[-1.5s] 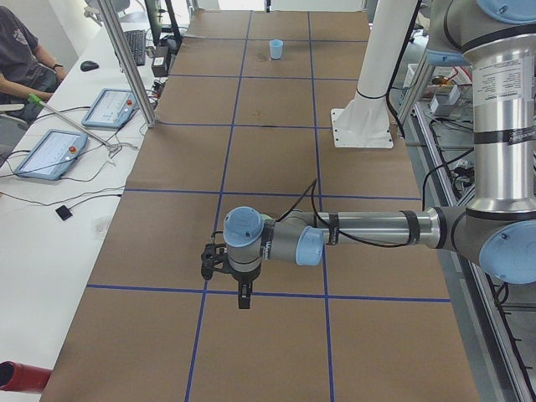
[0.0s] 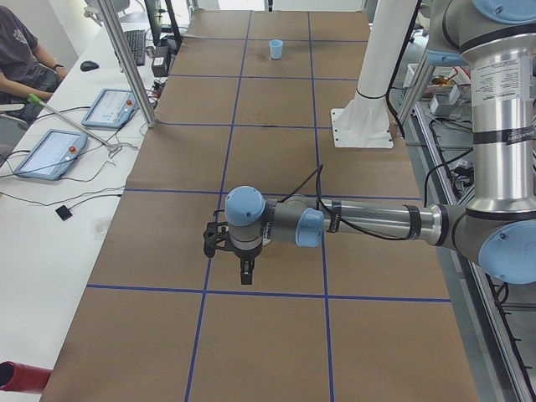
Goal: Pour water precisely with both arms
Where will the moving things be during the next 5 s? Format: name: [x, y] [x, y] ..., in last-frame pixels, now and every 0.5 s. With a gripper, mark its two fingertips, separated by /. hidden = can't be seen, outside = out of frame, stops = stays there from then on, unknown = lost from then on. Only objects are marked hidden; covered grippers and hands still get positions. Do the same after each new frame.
pale green bowl: [260, 234] [260, 234] [260, 234] [260, 234] [260, 234] hidden hidden hidden [259, 128] [261, 125] [263, 122]
robot's left gripper: [248, 278]/[250, 249] [248, 268]/[253, 241] [245, 253]/[249, 229] [246, 254]/[251, 232] [250, 252]/[255, 231] [253, 247]/[256, 237] [248, 213]/[248, 212] [252, 157]/[252, 156] [263, 133]/[263, 132] [264, 129]/[264, 129] [266, 129]/[266, 128]

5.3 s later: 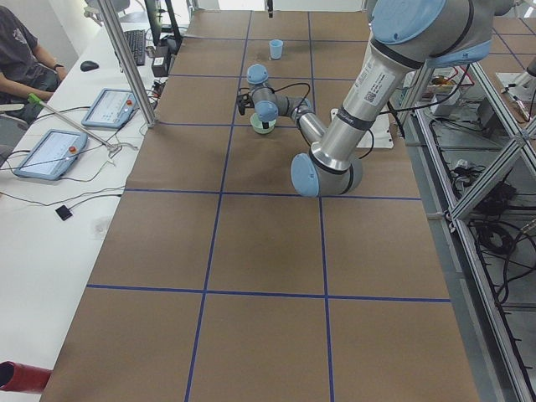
robot's right gripper: [273, 17]/[272, 11] [272, 20]/[269, 14] [277, 30]/[271, 25] [283, 33]/[277, 28] [287, 36]/[280, 31] [288, 43]/[281, 38] [288, 49]/[281, 42] [285, 53]/[278, 46] [282, 53]/[276, 46] stops

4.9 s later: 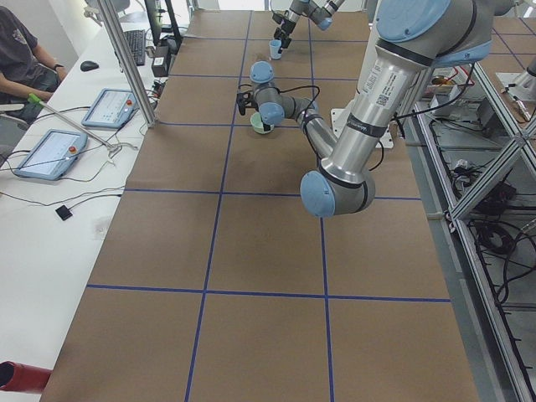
light blue cup: [276, 49] [271, 50] [264, 53] [255, 66] [257, 80] [259, 87] [258, 91] [257, 97] [256, 102] [256, 98] [255, 93]
robot's left gripper: [266, 130]/[263, 112] [265, 129]/[263, 112] [264, 132]/[261, 114] [260, 139]/[256, 121] [251, 153]/[248, 134] [247, 169]/[245, 149] [247, 171]/[245, 151] [247, 173]/[245, 153] stops
robot's right gripper: [280, 52]/[275, 47] [276, 52]/[271, 47] [269, 56]/[265, 51] [260, 69]/[255, 63] [265, 88]/[260, 81] [268, 92]/[260, 83] [265, 100]/[255, 92] [265, 103]/[253, 97] [264, 101]/[252, 97] [264, 97]/[252, 95] [262, 91]/[251, 91]

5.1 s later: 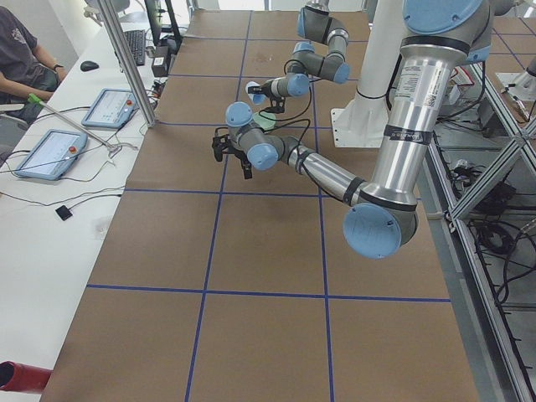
light blue cup: [255, 93] [254, 91] [253, 89] [253, 86] [255, 68] [258, 49] [261, 47] [264, 47] [266, 51] [269, 54] [271, 57]
robot's left gripper: [248, 177]/[245, 157] [248, 178]/[245, 159] [248, 178]/[245, 158] [248, 176]/[245, 157] [247, 173]/[245, 154] [247, 171]/[245, 152] [248, 170]/[245, 150] [249, 167]/[246, 147] stops
robot's right gripper: [262, 91]/[251, 91] [261, 88]/[250, 88] [260, 91]/[248, 89] [262, 85]/[251, 76] [264, 65]/[257, 55] [264, 53]/[259, 44] [266, 50]/[263, 42] [267, 50]/[266, 44] [269, 54]/[269, 48] [272, 60]/[273, 54] [272, 60]/[274, 53]

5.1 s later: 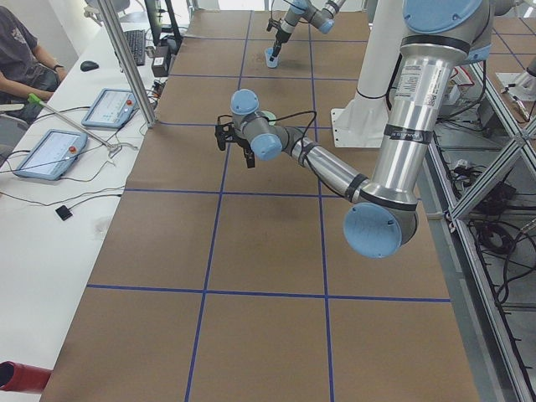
pale green bowl: [263, 122] hidden hidden hidden [263, 122] [262, 122] [260, 121] [258, 121] [259, 162] [261, 204] [262, 221]
robot's left gripper: [250, 166]/[247, 146] [250, 165]/[247, 145] [253, 156]/[249, 138] [258, 139]/[255, 124] [262, 136]/[260, 122] [265, 136]/[263, 125] [264, 129]/[264, 128] [261, 128]/[261, 127] [262, 169]/[262, 168] [257, 217]/[257, 216] [257, 234]/[257, 233]
robot's right gripper: [273, 60]/[274, 52] [275, 55]/[276, 48] [273, 45]/[274, 38] [272, 32]/[271, 25] [272, 22]/[269, 15] [272, 20]/[269, 12] stops

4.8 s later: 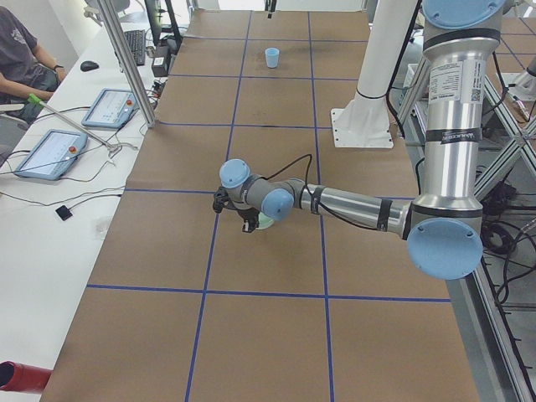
pale green bowl: [261, 217] [263, 225] [264, 233] [265, 240] hidden hidden hidden hidden [265, 240] stops
robot's left gripper: [257, 229]/[257, 228] [257, 238]/[258, 237] [259, 243]/[260, 241] [248, 245]/[253, 226] [239, 266]/[247, 239] [239, 291]/[244, 261] [237, 287]/[241, 256] [239, 287]/[241, 256] [241, 287]/[244, 256] [237, 281]/[241, 251] [235, 277]/[240, 248]
robot's right gripper: [271, 18]/[268, 11] [272, 17]/[269, 10] [272, 17]/[269, 10] [271, 15]/[269, 9] [269, 13]/[267, 6] [267, 7]/[265, 1] [270, 8]/[269, 2] stops

